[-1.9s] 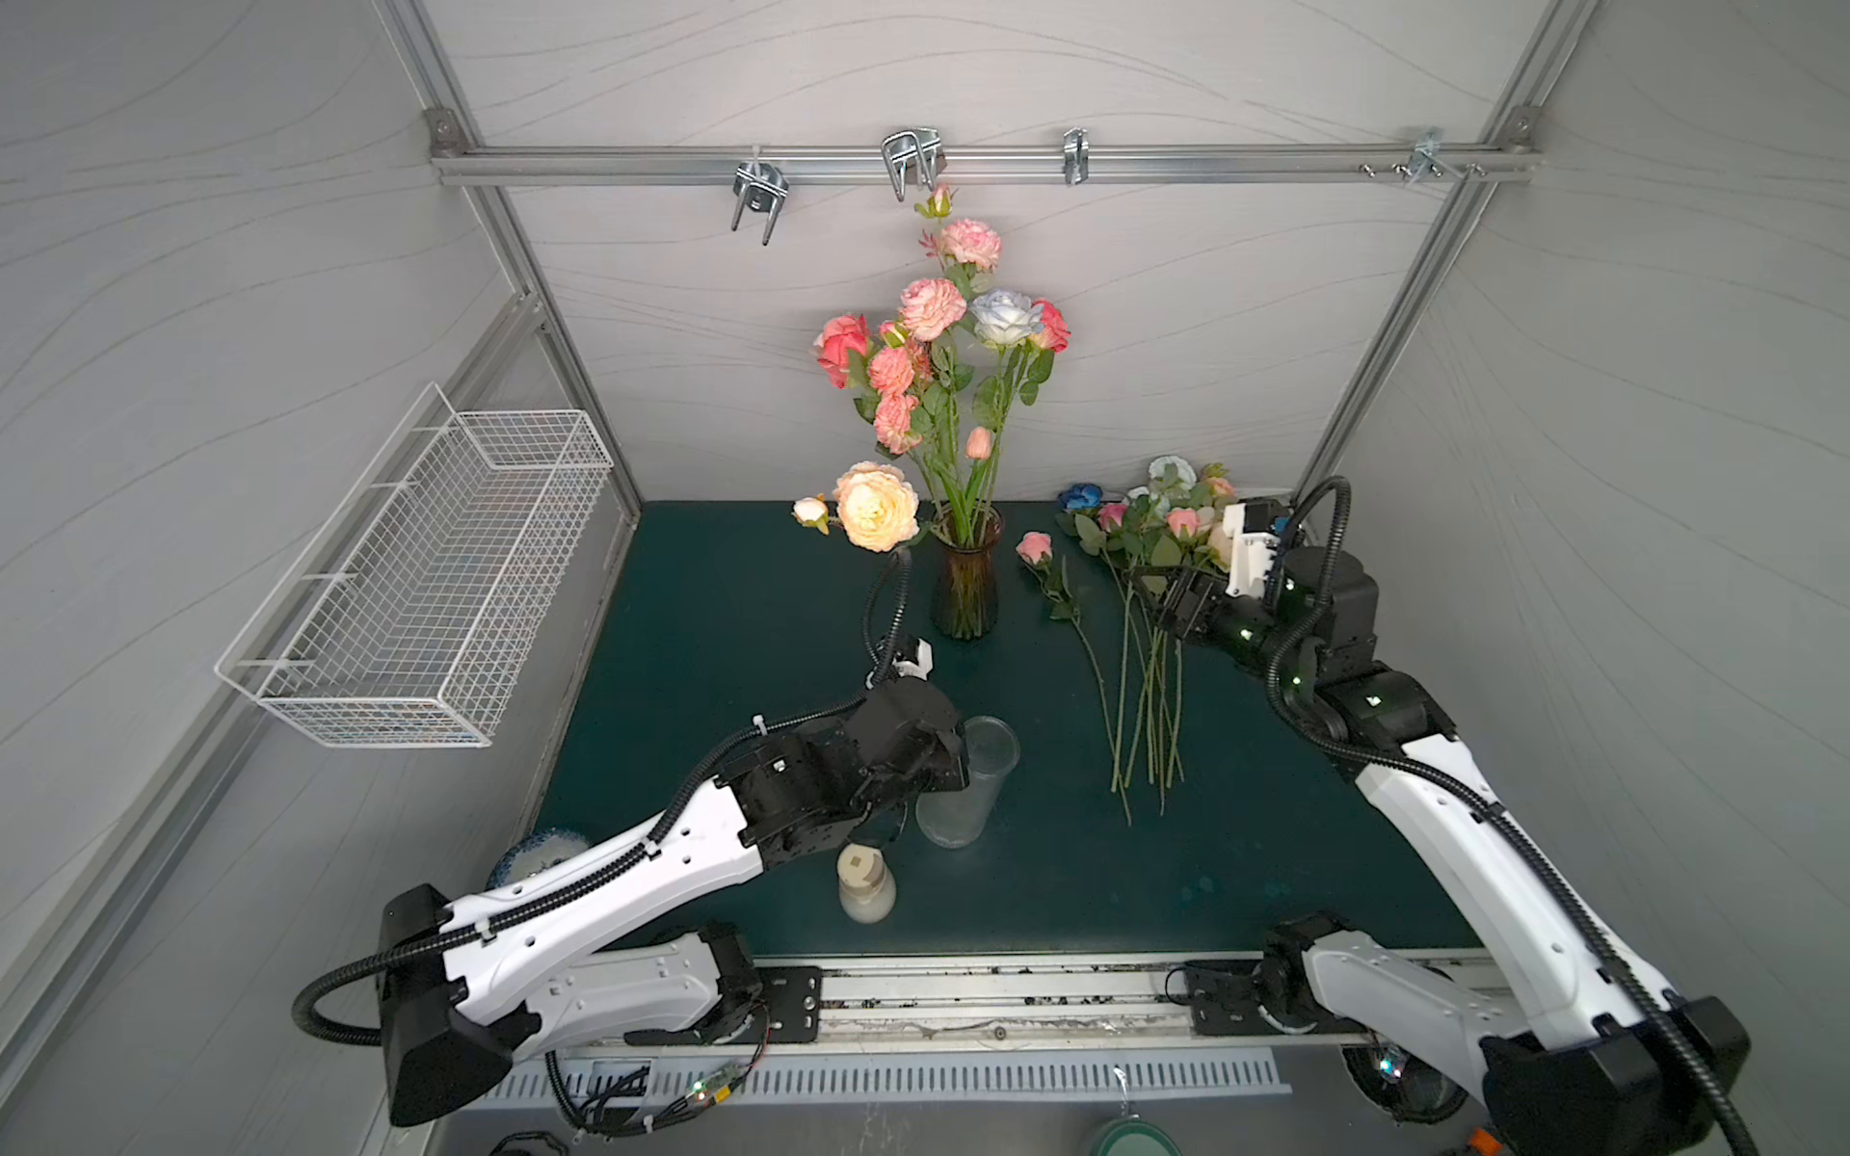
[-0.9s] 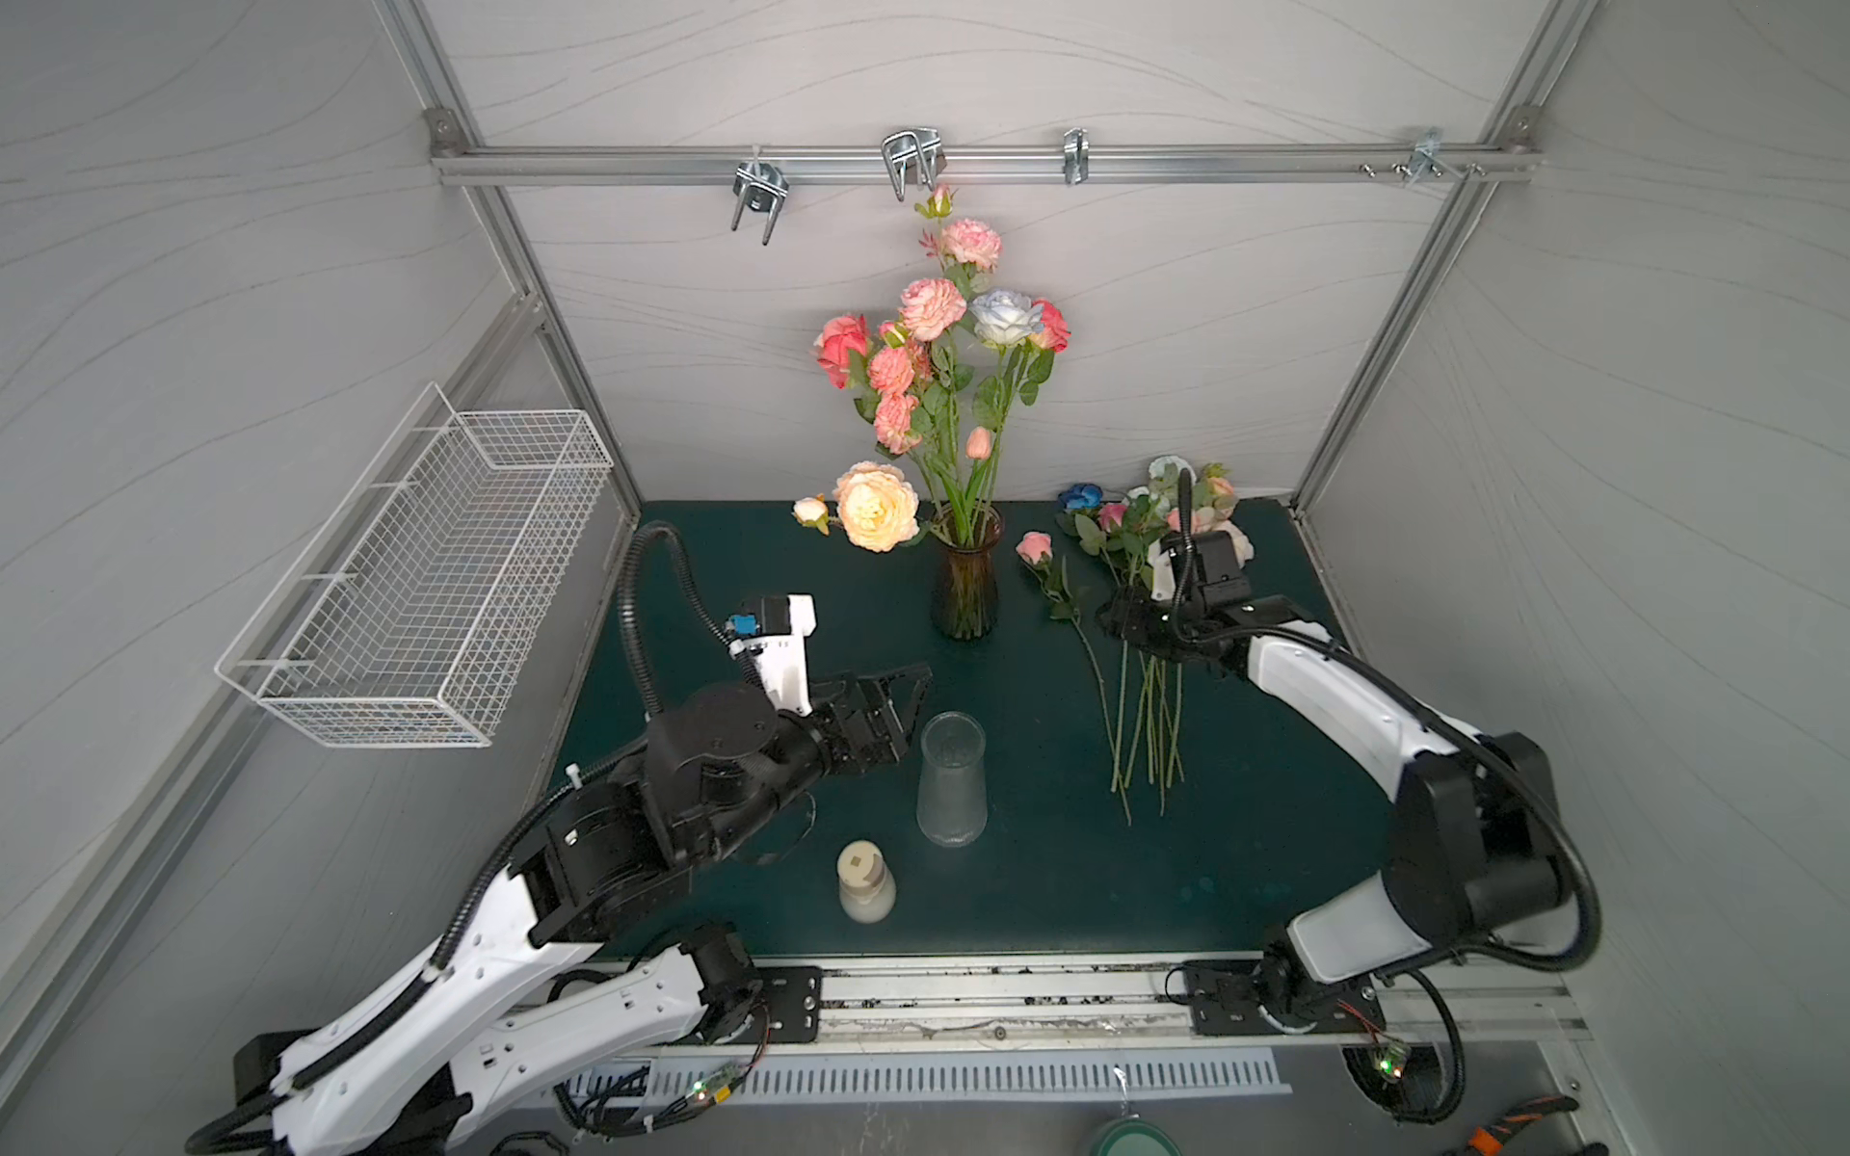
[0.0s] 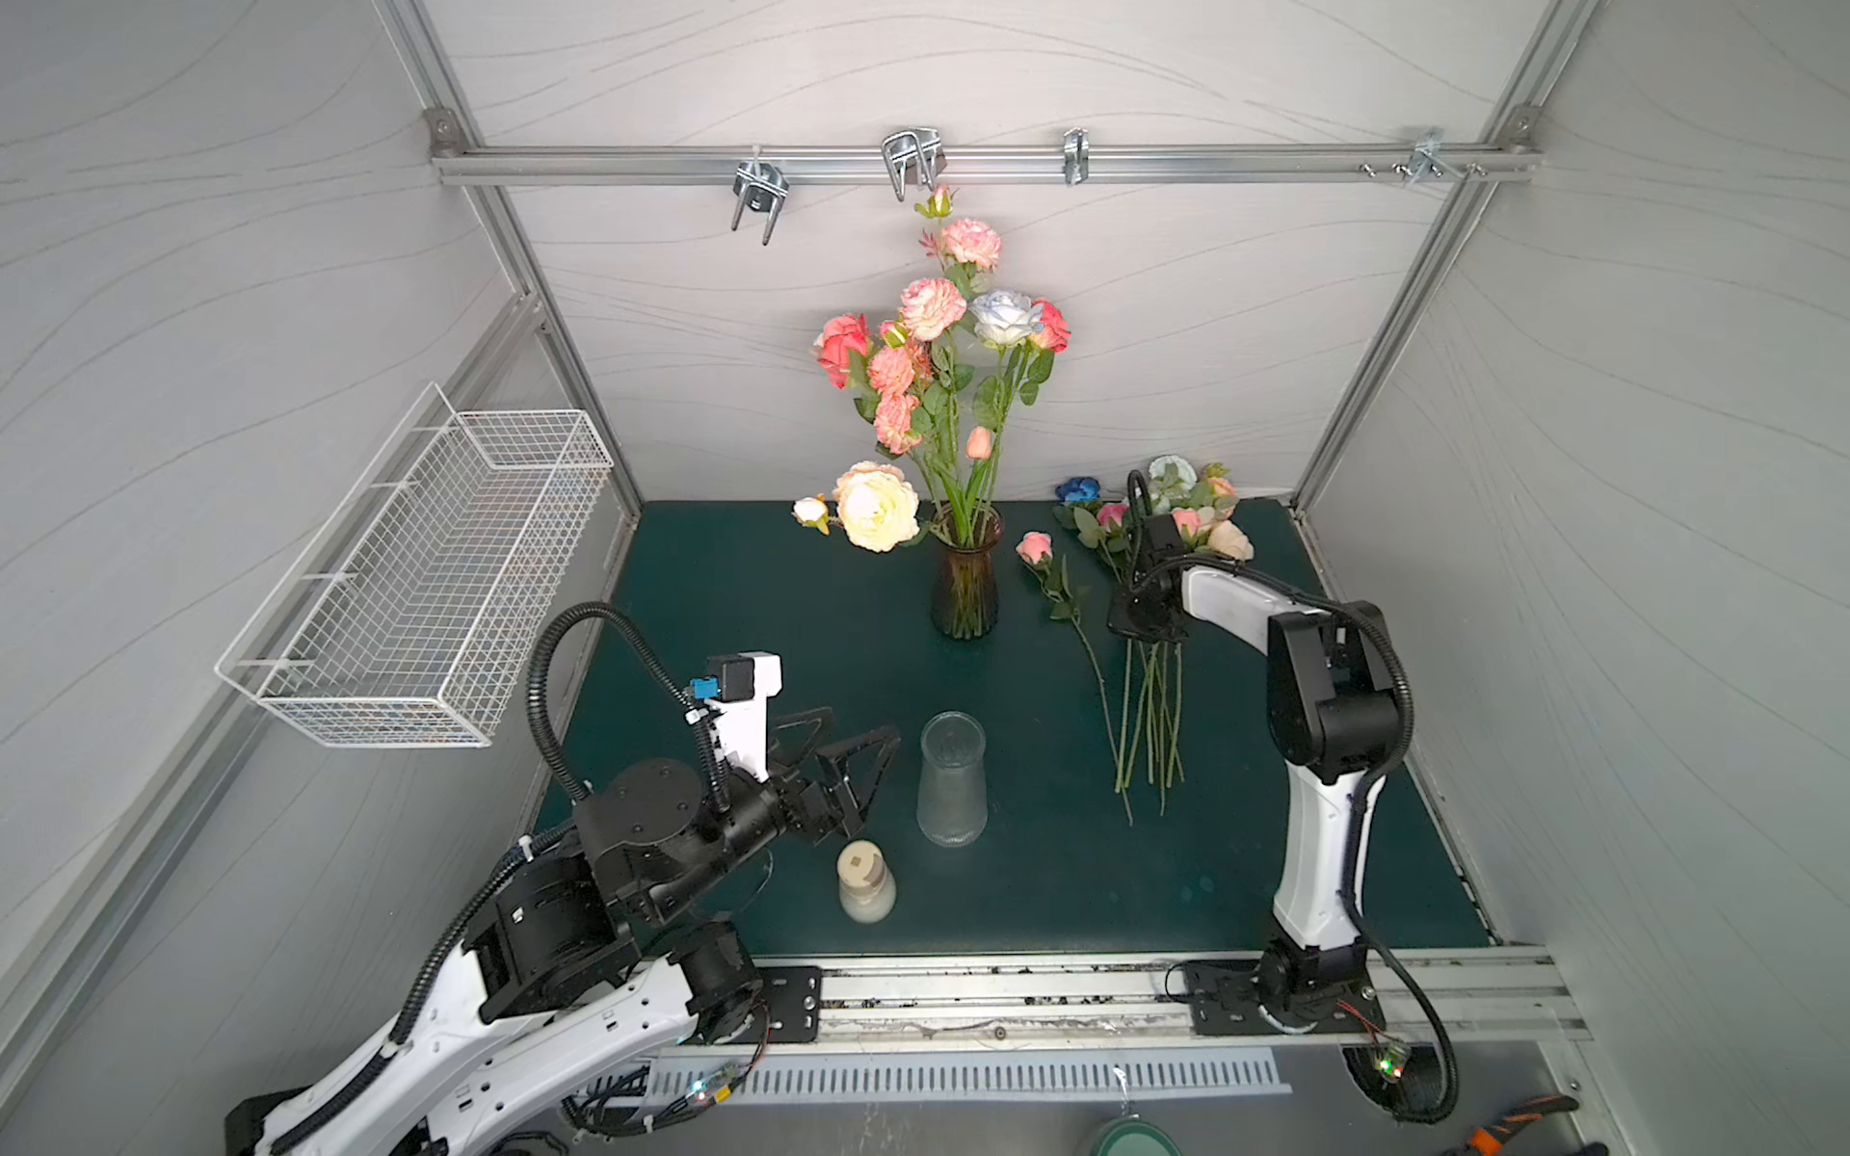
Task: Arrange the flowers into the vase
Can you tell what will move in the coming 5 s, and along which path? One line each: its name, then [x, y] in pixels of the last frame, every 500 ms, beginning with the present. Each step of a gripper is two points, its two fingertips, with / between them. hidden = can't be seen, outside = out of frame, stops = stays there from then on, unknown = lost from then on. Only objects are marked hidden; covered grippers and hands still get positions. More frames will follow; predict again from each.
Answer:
light blue flower stem: [1153, 590] [1157, 483] [1160, 376] [1032, 318] [954, 423] [888, 510] [845, 562] stops
pink rose with dark leaves: [1081, 653] [1081, 653] [1081, 653] [1081, 653] [1081, 653] [1081, 653] [1081, 653] [1081, 654] [1081, 659] [1081, 664] [1107, 572]
right gripper: [1124, 624]/[1139, 621] [1099, 584]/[1111, 579] [1073, 544]/[1083, 537] [977, 540]/[986, 529] [946, 620]/[955, 608] [923, 677]/[937, 661] [960, 677]/[993, 631] [1097, 625]/[1114, 585] [1090, 642]/[1106, 618] [1083, 658]/[1097, 652] [1107, 620]/[1116, 613]

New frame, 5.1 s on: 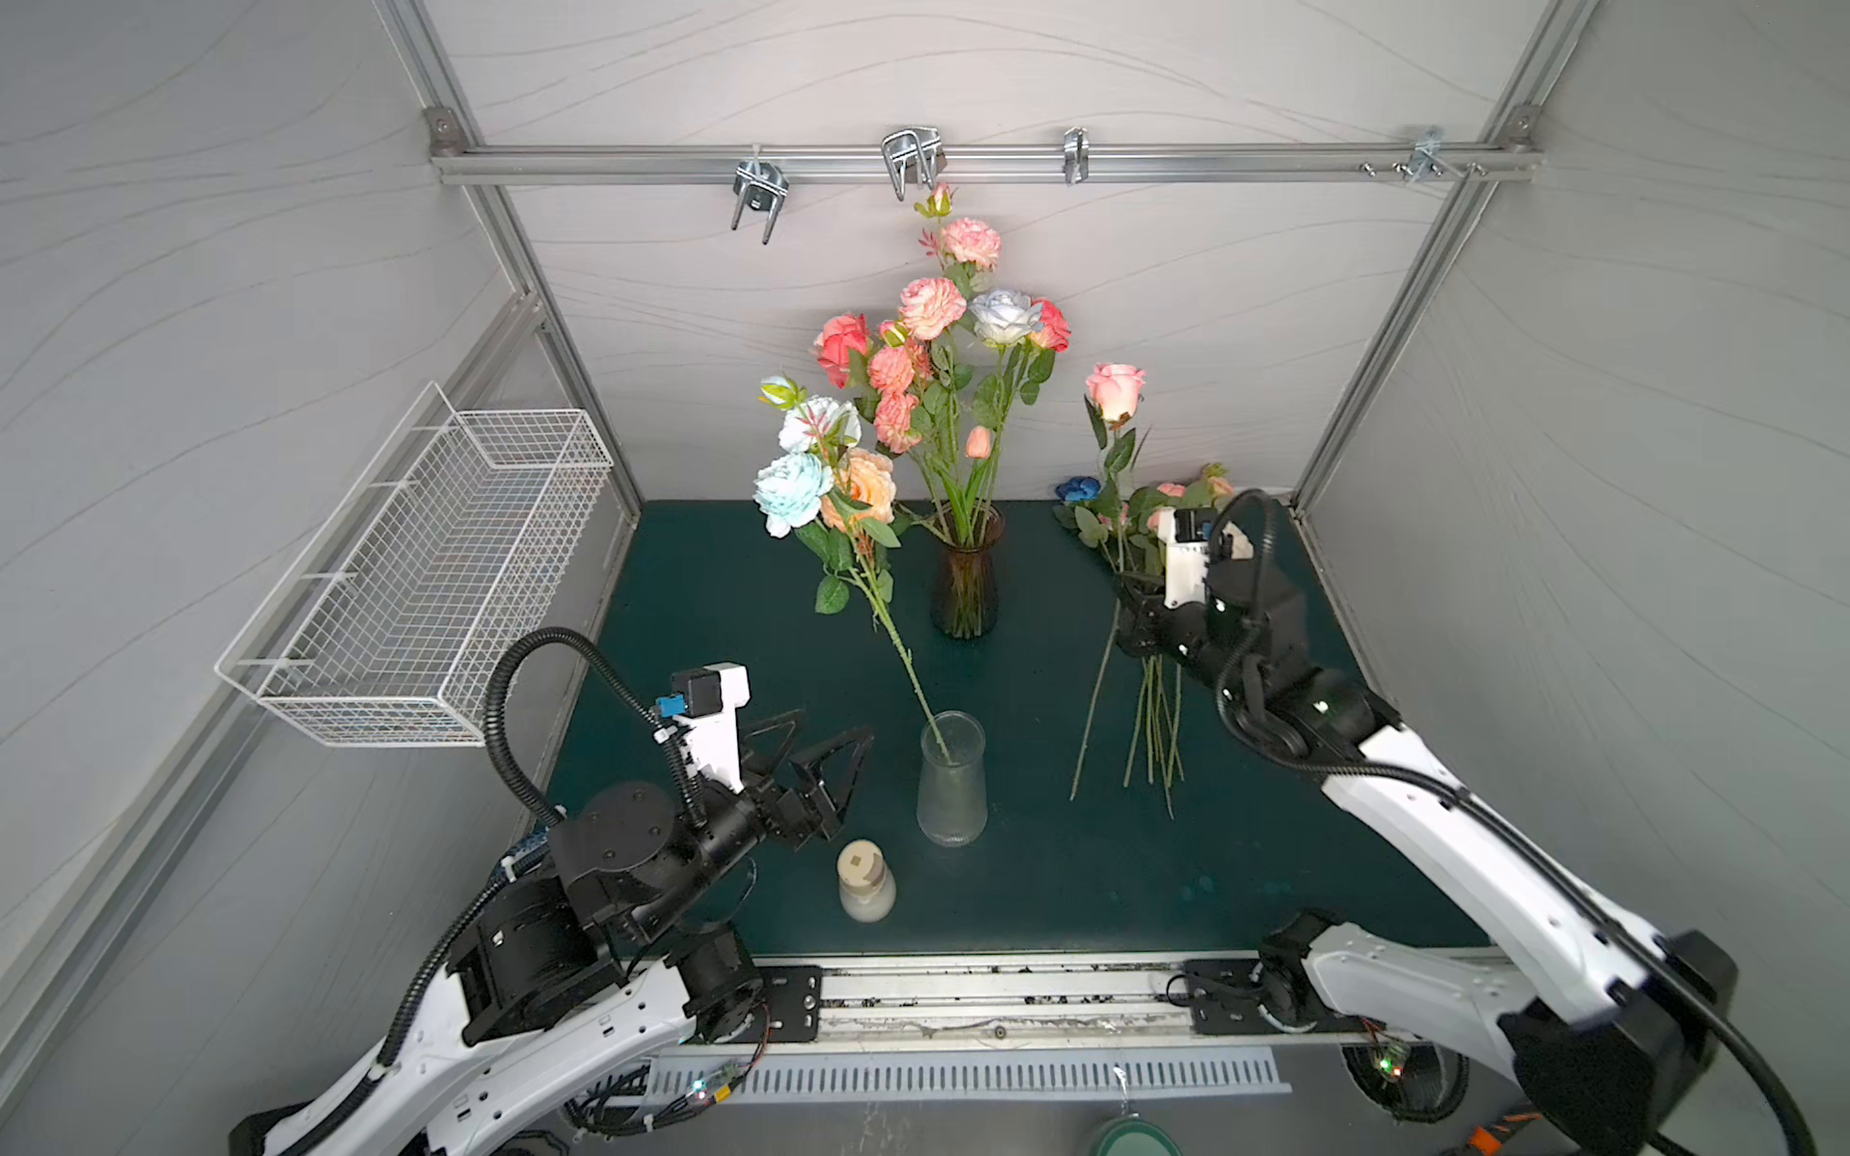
pink rose with dark leaves: [1113, 549] [1099, 520] [1016, 531] [932, 595] [899, 636] stops
cream rose: [1188, 642] [1188, 642] [1188, 642] [1188, 642] [1188, 642] [1188, 642] [1188, 642] [1189, 627] [1190, 603] [1191, 579] [1155, 545]
cream rose: [1171, 636] [1171, 636] [1171, 636] [1171, 636] [1171, 636] [1171, 636] [1171, 636] [1152, 630] [1121, 620] [1091, 611] [1068, 614]
left gripper: [804, 711]/[873, 734] [801, 711]/[870, 731] [801, 711]/[870, 731] [802, 709]/[872, 731] [804, 708]/[873, 731] [804, 708]/[873, 731] [804, 708]/[873, 731] [805, 700]/[871, 729] [808, 686]/[867, 725] [811, 673]/[863, 721] [845, 645]/[894, 704]
right gripper: [1113, 610]/[1121, 601] [1067, 590]/[1075, 581] [1007, 587]/[1015, 579] [981, 628]/[1012, 602] [1053, 639]/[1097, 613] [1123, 639]/[1158, 623] [1159, 651]/[1186, 643] [1168, 645]/[1188, 639] [1173, 622]/[1188, 615] [1177, 599]/[1188, 591] [1150, 601]/[1159, 592]

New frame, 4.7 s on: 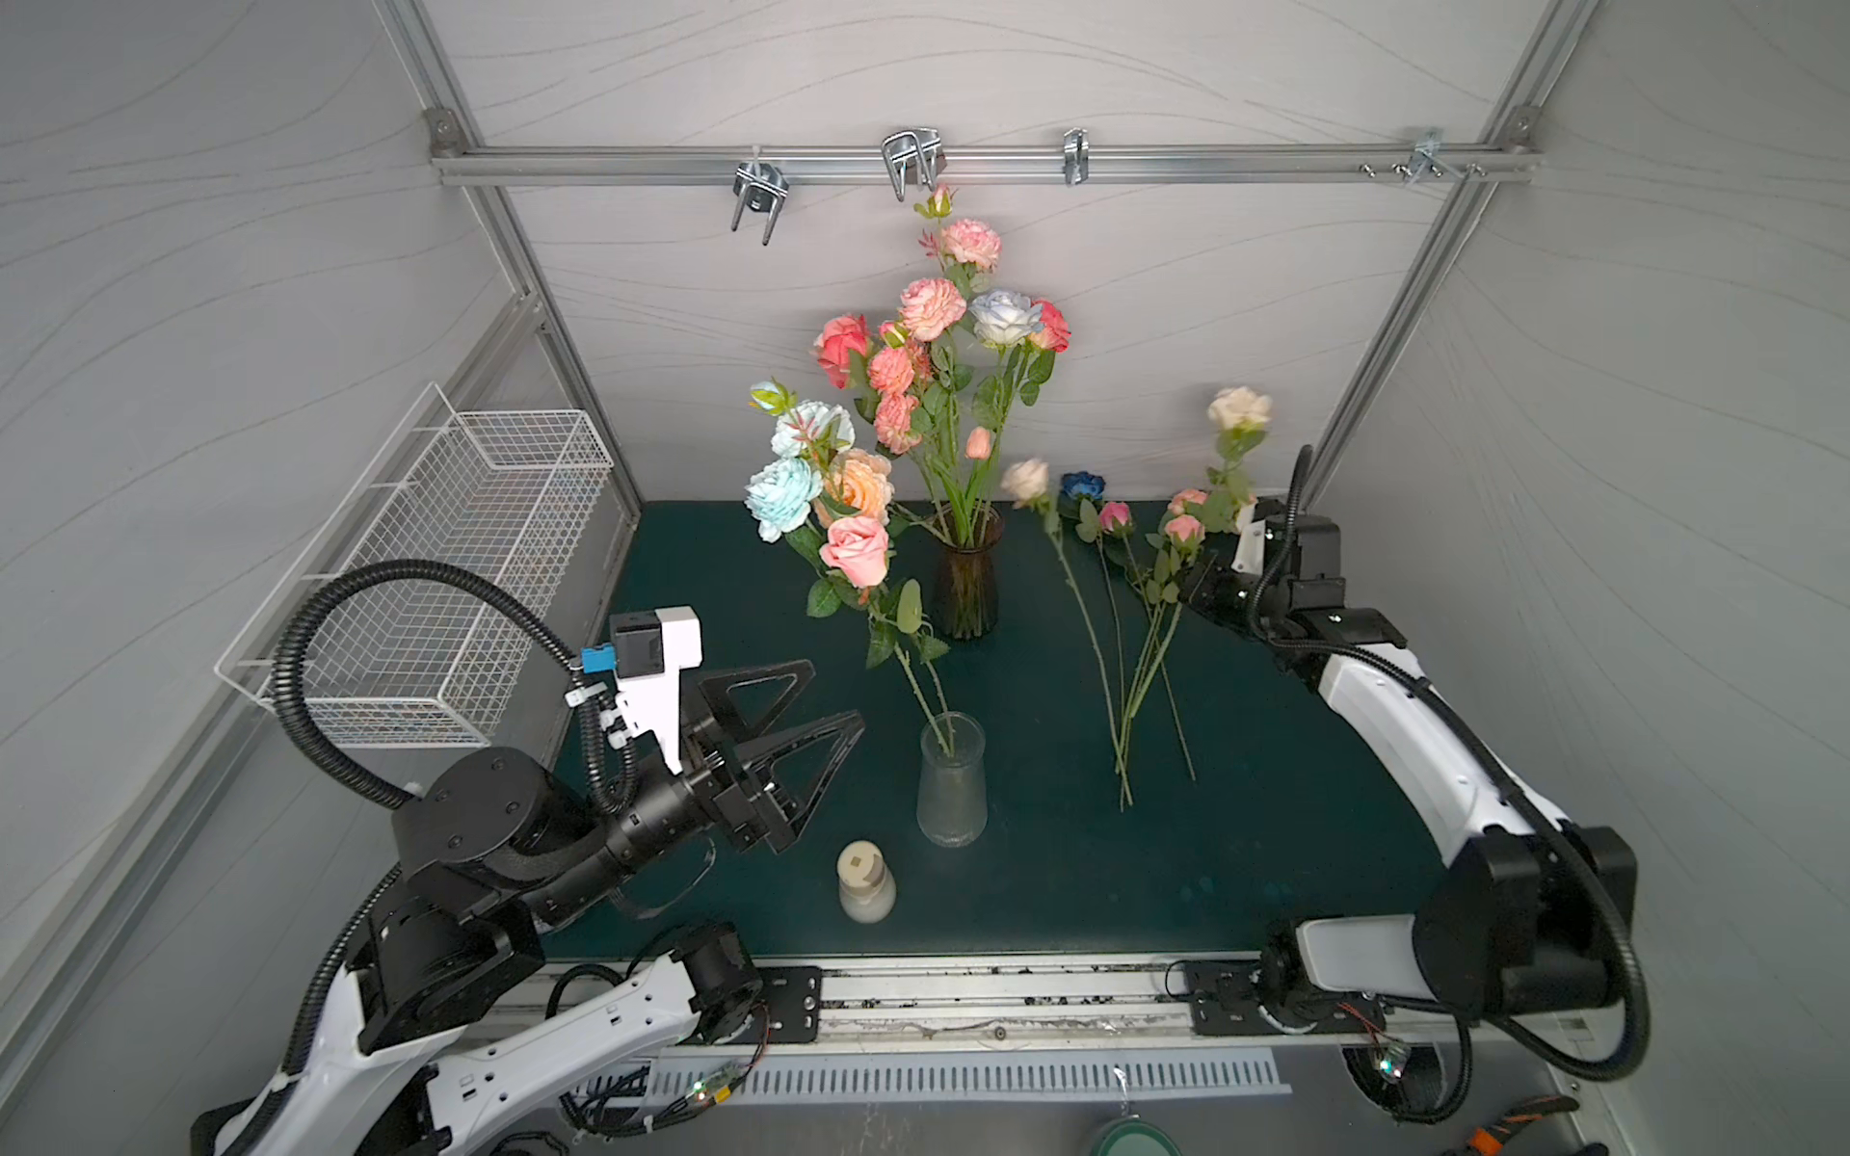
cream rose: [1191, 569] [1131, 529] [1070, 488] [1020, 506] [986, 514] [970, 500] [958, 519] [976, 570] [996, 592] [1016, 614] [1023, 621]
cream rose: [1078, 607] [1061, 619] [1044, 631] stops
left gripper: [812, 668]/[861, 720] [868, 629]/[917, 693] [923, 591]/[972, 667] [1022, 596]/[1065, 636] [1038, 606]/[1050, 615] [1007, 595]/[1018, 604] [974, 605]/[985, 614] [951, 624]/[974, 638] [908, 603]/[960, 629] [864, 582]/[945, 620] [854, 601]/[937, 646]
right gripper: [1179, 590]/[1188, 581] [1131, 609]/[1139, 599] [1082, 629]/[1091, 618] [1050, 684]/[1059, 672] [1057, 708]/[1077, 676] [1115, 706]/[1152, 642] [1153, 701]/[1188, 639] [1148, 695]/[1182, 640] [1135, 684]/[1166, 642] [1121, 673]/[1151, 644] [1092, 655]/[1117, 636]

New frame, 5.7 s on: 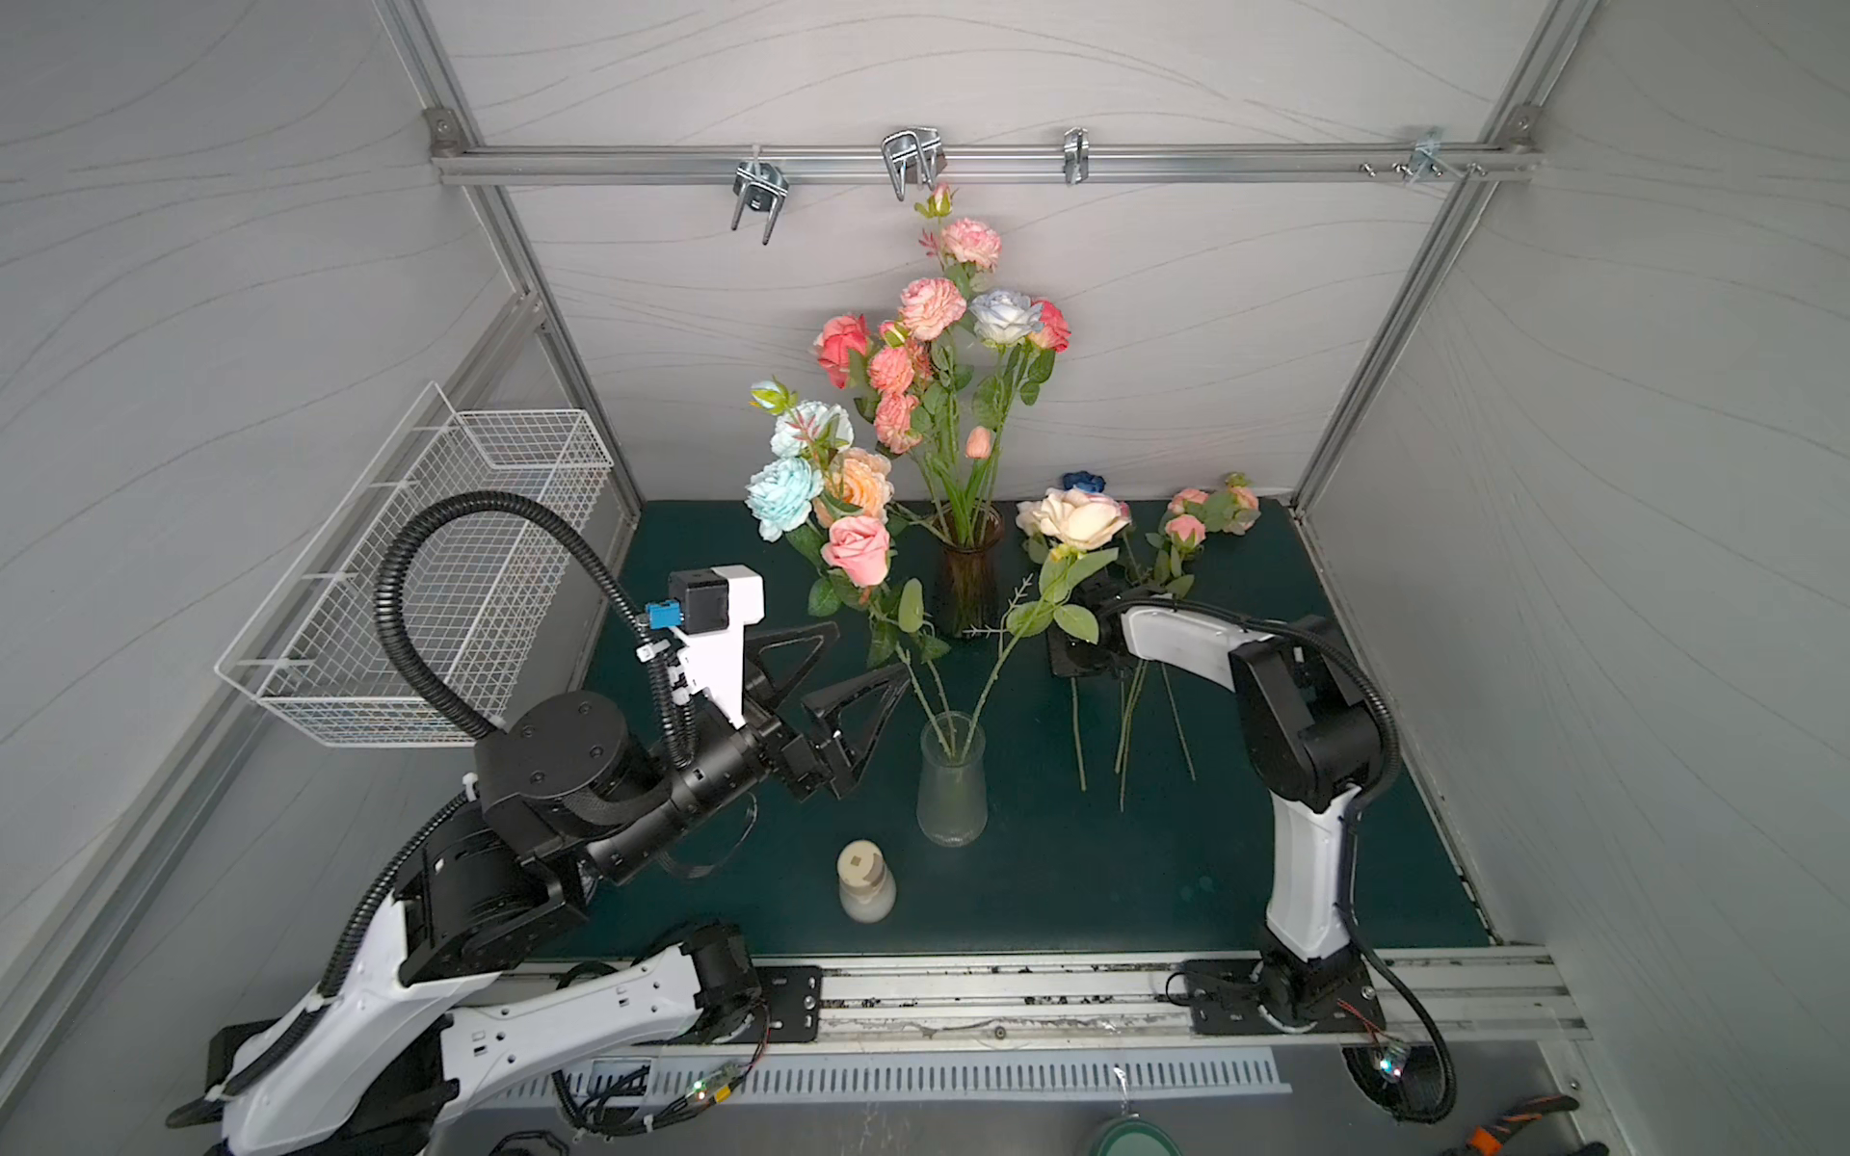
cream rose: [1064, 636] [1124, 584] [1272, 526] [1223, 448] [983, 569] [968, 576] [948, 526] [979, 555] [1005, 588] [1025, 628] [1048, 638]
left gripper: [838, 630]/[911, 670] [830, 642]/[896, 682] [847, 644]/[914, 696] [939, 598]/[1003, 668] [990, 605]/[1039, 661] [982, 600]/[993, 612] [966, 568]/[978, 579] [971, 605]/[983, 615] [947, 614]/[978, 634] [878, 582]/[958, 631] [839, 607]/[919, 660]
right gripper: [1058, 662]/[1072, 659] [1119, 644]/[1130, 639] [1226, 618]/[1237, 610] [1182, 601]/[1191, 590] [1032, 709]/[1038, 697] [1030, 734]/[1038, 713] [1075, 733]/[1091, 672] [1104, 728]/[1124, 666] [1119, 720]/[1146, 660] [1114, 705]/[1150, 654] [1101, 744]/[1139, 713]

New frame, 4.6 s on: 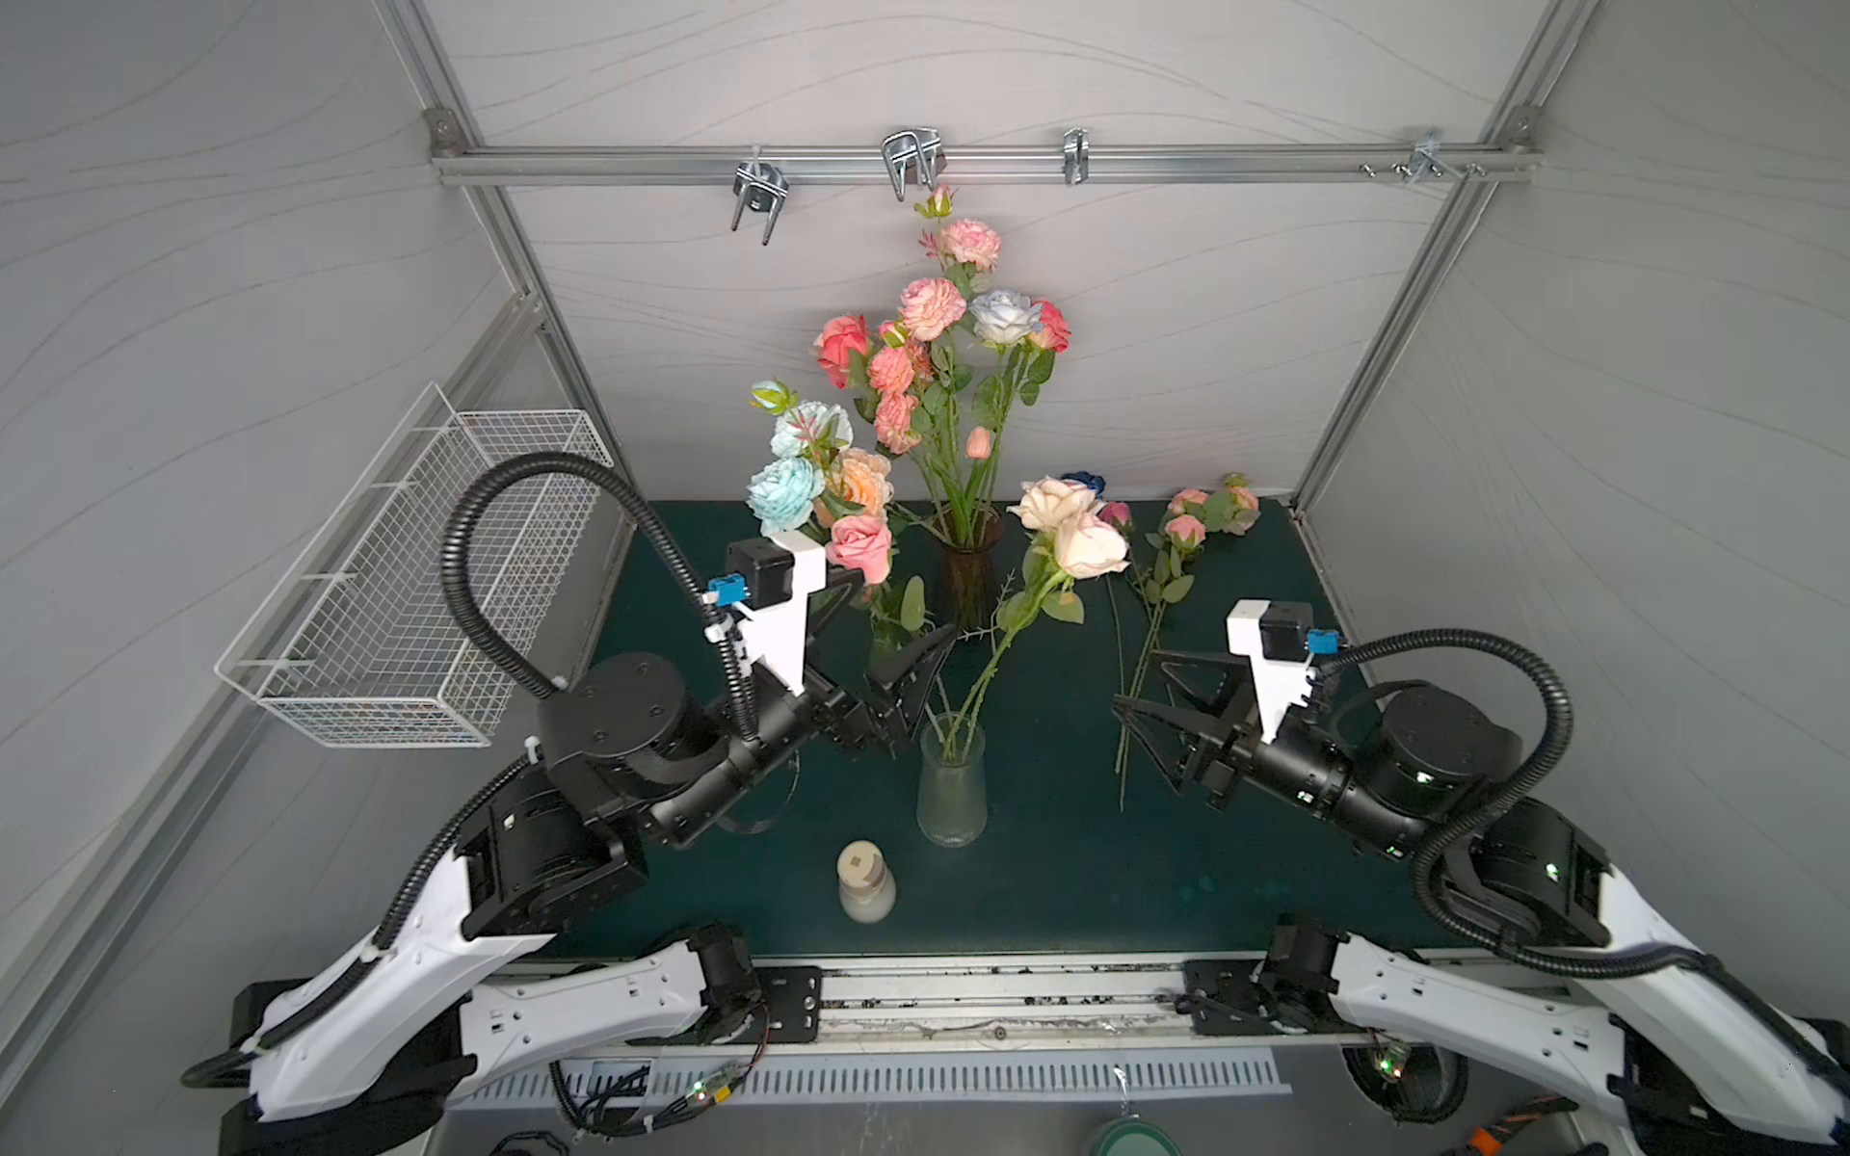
pink rose with light leaves: [1151, 642] [1151, 642] [1151, 642] [1151, 642] [1156, 637] [1185, 612] [1249, 561] [1310, 517] [1212, 518] [1072, 562] [998, 594]
left gripper: [864, 575]/[954, 630] [832, 616]/[911, 668] [827, 644]/[893, 696] [829, 657]/[893, 709] [827, 662]/[890, 714] [827, 662]/[890, 714] [820, 657]/[888, 712] [846, 642]/[913, 706] [923, 636]/[982, 702] [971, 647]/[1015, 696] [980, 660]/[1000, 680]
right gripper: [1113, 702]/[1151, 653] [1099, 754]/[1136, 728] [1136, 699]/[1168, 679] [1134, 675]/[1162, 663] [1140, 663]/[1154, 657] [1161, 655]/[1173, 649] [1197, 653]/[1206, 643] [1245, 632]/[1256, 623] [1178, 659]/[1185, 650] [1079, 711]/[1085, 699] [1023, 740]/[1028, 728]

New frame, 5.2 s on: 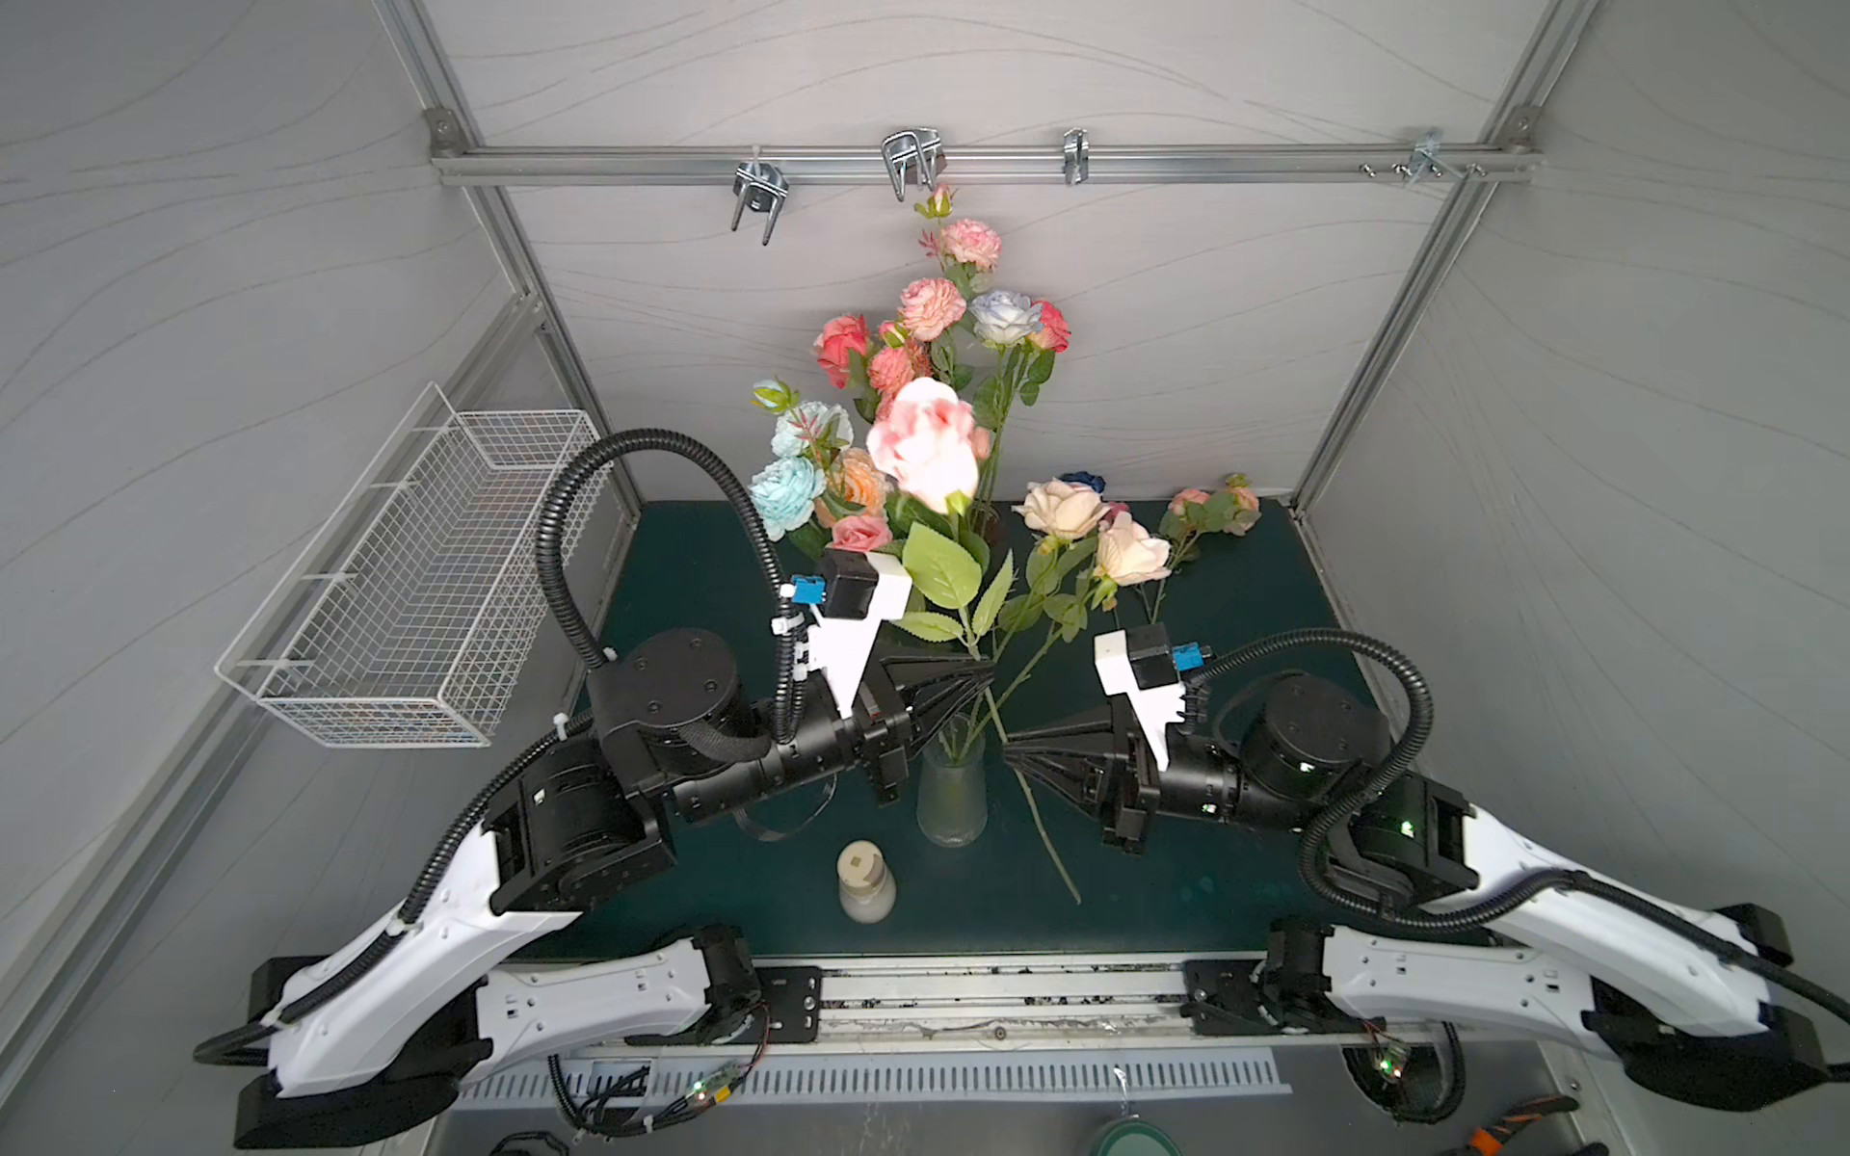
pink rose with light leaves: [968, 607] [968, 579] [968, 551] [967, 519] [959, 469] [963, 469] [986, 539] [1005, 587] [1024, 635] stops
left gripper: [983, 665]/[994, 673] [970, 638]/[982, 647] [958, 611]/[970, 620] [948, 582]/[960, 591] [950, 547]/[962, 558] [955, 547]/[966, 558] [949, 587]/[968, 600] [882, 575]/[939, 610] [815, 562]/[909, 620] [818, 612]/[904, 668] [824, 673]/[899, 725]
right gripper: [1000, 751]/[1006, 740] [1038, 745]/[1052, 714] [1076, 739]/[1099, 688] [1107, 734]/[1136, 668] [1107, 732]/[1138, 668] [1108, 732]/[1140, 668] [1108, 737]/[1140, 672] [1095, 752]/[1131, 696] [1083, 767]/[1123, 719] [1102, 728]/[1141, 703] [1127, 659]/[1159, 650]

